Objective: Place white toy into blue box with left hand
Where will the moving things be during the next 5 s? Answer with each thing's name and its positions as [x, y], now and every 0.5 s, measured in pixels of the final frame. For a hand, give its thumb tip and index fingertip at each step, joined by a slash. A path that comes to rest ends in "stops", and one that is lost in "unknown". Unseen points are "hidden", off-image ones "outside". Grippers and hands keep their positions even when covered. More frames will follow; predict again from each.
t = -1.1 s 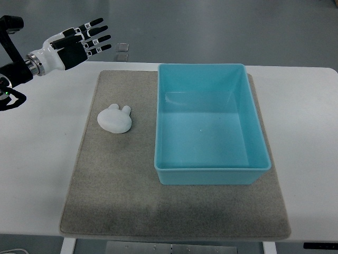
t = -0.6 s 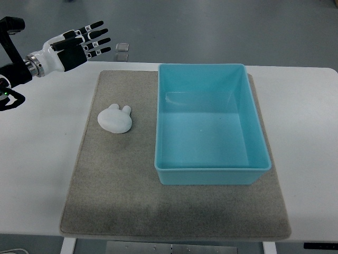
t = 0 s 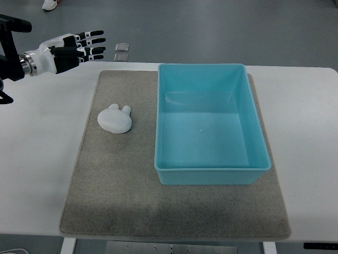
white bunny toy: [115, 119] [115, 119] [115, 119] [115, 119] [113, 120] [112, 116] [114, 89] [130, 70] [170, 66] [190, 89] [201, 108]
left robot hand: [83, 54]/[103, 32] [90, 79]/[111, 52] [97, 104]/[119, 71] [103, 129]/[127, 90] [108, 131]/[126, 104] [111, 127]/[124, 109] [114, 99]/[124, 80] [130, 80]/[140, 61] [169, 77]/[182, 59] [188, 101]/[205, 84] [190, 108]/[208, 89]

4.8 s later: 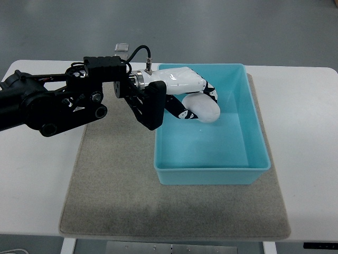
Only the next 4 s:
white bunny toy: [201, 106] [200, 112] [199, 119] [198, 124] stops
left robot hand: [198, 117]/[217, 103] [178, 93]/[193, 66] [158, 68]/[168, 30] [137, 49]/[145, 4] [112, 54]/[124, 20] [87, 58]/[103, 35] [67, 61]/[87, 46] [64, 56]/[84, 40] [61, 50]/[82, 34]

